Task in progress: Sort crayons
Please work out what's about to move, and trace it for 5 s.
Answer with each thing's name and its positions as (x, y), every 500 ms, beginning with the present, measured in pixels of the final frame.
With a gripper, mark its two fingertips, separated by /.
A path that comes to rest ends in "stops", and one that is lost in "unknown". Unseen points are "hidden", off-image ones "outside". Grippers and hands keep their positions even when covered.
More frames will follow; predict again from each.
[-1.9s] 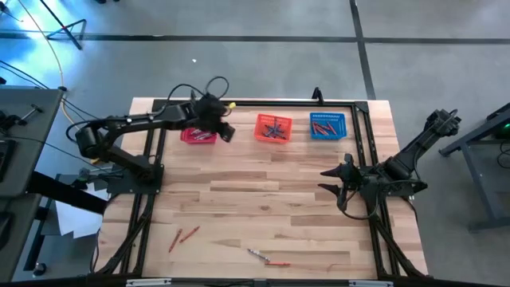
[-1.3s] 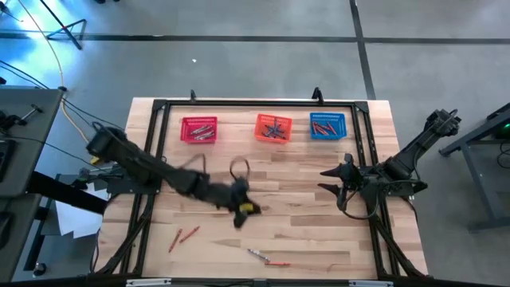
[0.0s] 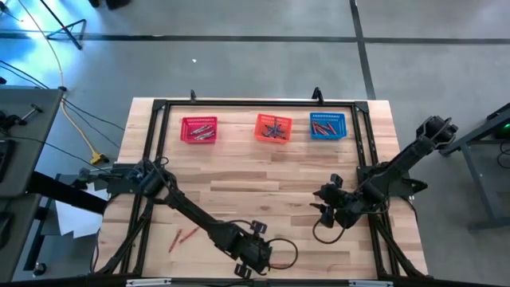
robot's left gripper: (262, 249)/(260, 254) (259, 252)/(257, 257) (261, 245)/(259, 249) (259, 247)/(259, 247) (270, 250)/(270, 250) (263, 219)/(263, 219) (257, 186)/(257, 186) (227, 138)/(227, 138) (185, 118)/(185, 118) (203, 125)/(203, 125) (201, 120)/(201, 120)

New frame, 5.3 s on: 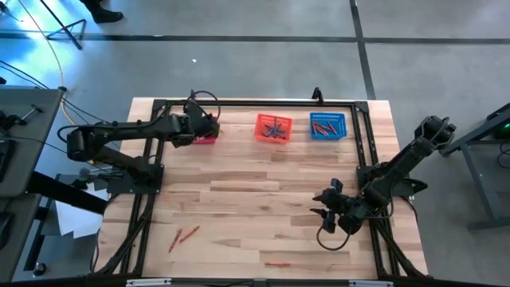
robot's left gripper: (200, 119)/(201, 119) (196, 122)/(198, 122) (204, 131)/(206, 132) (245, 207)/(245, 208) (248, 251)/(248, 252) (244, 246)/(244, 247) (215, 249)/(216, 250) (209, 255)/(209, 256) (212, 257)/(212, 258) (217, 264)/(220, 268) (219, 246)/(222, 250)

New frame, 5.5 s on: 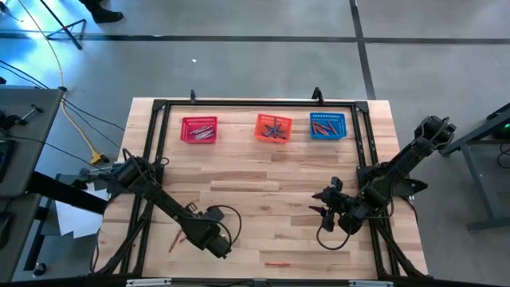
red crayon: (189, 234) hidden hidden hidden hidden hidden hidden (272, 231) (283, 233) (295, 233) (297, 234)
robot's left gripper: (201, 222)/(204, 226) (191, 228)/(195, 233) (190, 234)/(193, 238) (188, 229)/(191, 233) (187, 237)/(190, 241) (189, 238)/(190, 238) (193, 238)/(193, 238) (246, 233)/(246, 233) (284, 231)/(284, 231) (298, 236)/(298, 236) (301, 236)/(301, 236)
robot's right gripper: (309, 207)/(312, 198) (309, 206)/(312, 197) (309, 206)/(312, 197) (309, 206)/(312, 197) (309, 206)/(312, 197) (309, 206)/(312, 197) (309, 206)/(312, 197) (307, 207)/(310, 197) (302, 227)/(301, 215) (301, 240)/(298, 227) (304, 248)/(299, 235)

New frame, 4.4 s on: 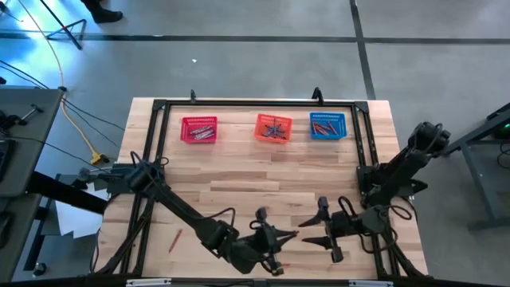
red crayon: (294, 233) (297, 234) (300, 234) (302, 235) (302, 235) (302, 235) (307, 221) (322, 186) (326, 152) (326, 141) (326, 136)
robot's left gripper: (296, 233)/(296, 233) (301, 236)/(301, 236) (304, 235)/(304, 235) (305, 235)/(305, 235) (306, 238)/(306, 240) (305, 235)/(306, 242) (303, 234)/(304, 241) (303, 233)/(304, 241) (300, 232)/(301, 240) (300, 224)/(301, 231) (298, 223)/(299, 230)
robot's right gripper: (302, 240)/(299, 227) (303, 248)/(299, 235) (304, 247)/(299, 235) (302, 243)/(300, 237) (301, 239)/(301, 238) (300, 237)/(300, 237) (302, 223)/(302, 222) (320, 187)/(320, 186) (326, 149)/(326, 149) (319, 132)/(319, 132) (325, 122)/(326, 122)

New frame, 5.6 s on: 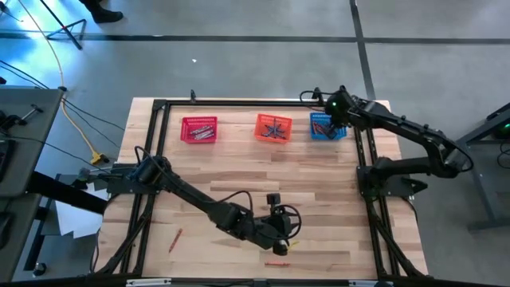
robot's left gripper: (299, 216)/(300, 223) (296, 215)/(296, 222) (296, 209)/(297, 215) (296, 209)/(297, 215) (296, 209)/(297, 215) (294, 209)/(296, 215) (287, 210)/(288, 216) (280, 218)/(281, 224) (283, 249)/(284, 256) (273, 257)/(274, 263) (272, 268)/(272, 272)
robot's right gripper: (334, 117)/(334, 117) (329, 123)/(329, 123) (327, 125)/(327, 125) (326, 128)/(327, 126) (325, 129)/(327, 125) (328, 130)/(332, 125) (305, 166)/(307, 161) (311, 211)/(312, 203) (309, 254)/(309, 245) (305, 263)/(305, 254) (307, 267)/(306, 258)

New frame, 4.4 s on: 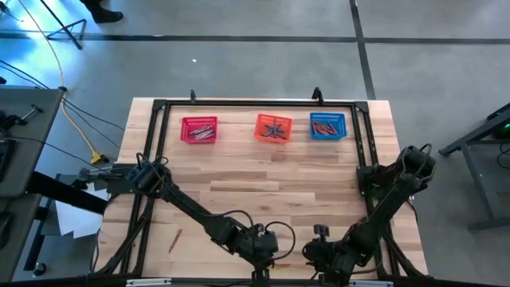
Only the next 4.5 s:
robot's left gripper: (275, 256)/(275, 262) (270, 266)/(271, 270) (279, 271)/(279, 275) (275, 257)/(275, 261) (274, 261)/(274, 268) (265, 241)/(266, 247) (233, 213)/(236, 219) (231, 208)/(233, 214) (232, 199)/(235, 205) (232, 194)/(235, 201)
robot's right gripper: (307, 263)/(306, 254) (305, 265)/(305, 257) (317, 276)/(315, 267) (330, 268)/(329, 260) (325, 264)/(324, 256) (300, 259)/(299, 250) (283, 264)/(281, 256) (282, 269)/(280, 261) (281, 268)/(278, 261) (279, 263)/(277, 257)

